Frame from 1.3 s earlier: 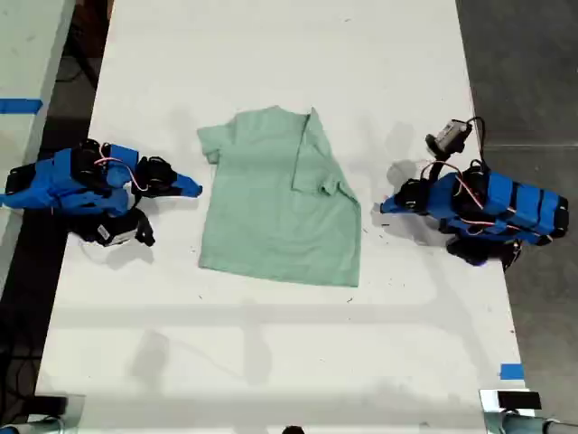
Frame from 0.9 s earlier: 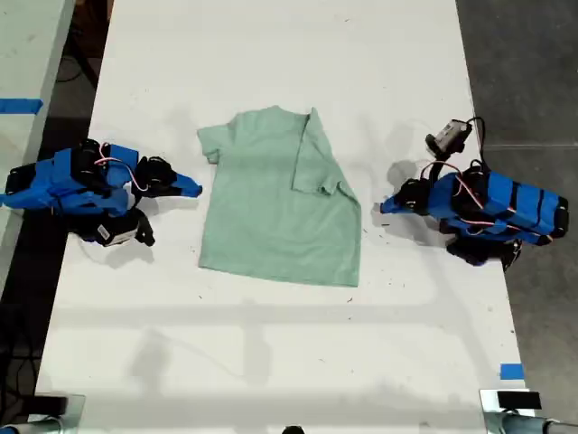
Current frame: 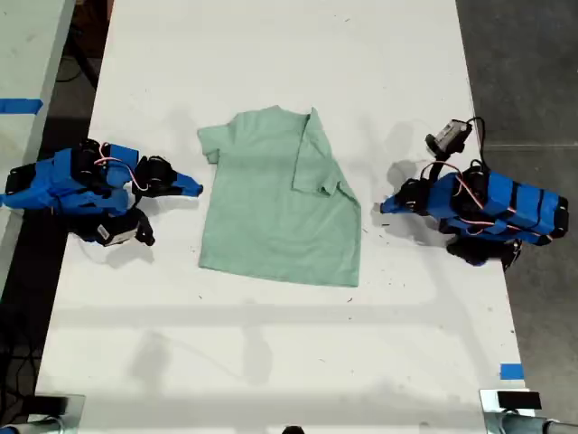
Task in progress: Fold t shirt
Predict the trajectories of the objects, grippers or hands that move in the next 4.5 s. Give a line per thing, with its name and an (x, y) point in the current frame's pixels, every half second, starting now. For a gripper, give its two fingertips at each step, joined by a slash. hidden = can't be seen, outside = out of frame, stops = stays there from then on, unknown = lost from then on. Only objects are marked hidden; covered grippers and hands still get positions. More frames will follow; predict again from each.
robot's left gripper: (201, 194)/(201, 194) (203, 194)/(203, 194) (197, 133)/(201, 131) (212, 126)/(225, 126) (220, 121)/(220, 121) (280, 150)/(297, 149) (224, 109)/(224, 109) (205, 179)/(205, 179) stops

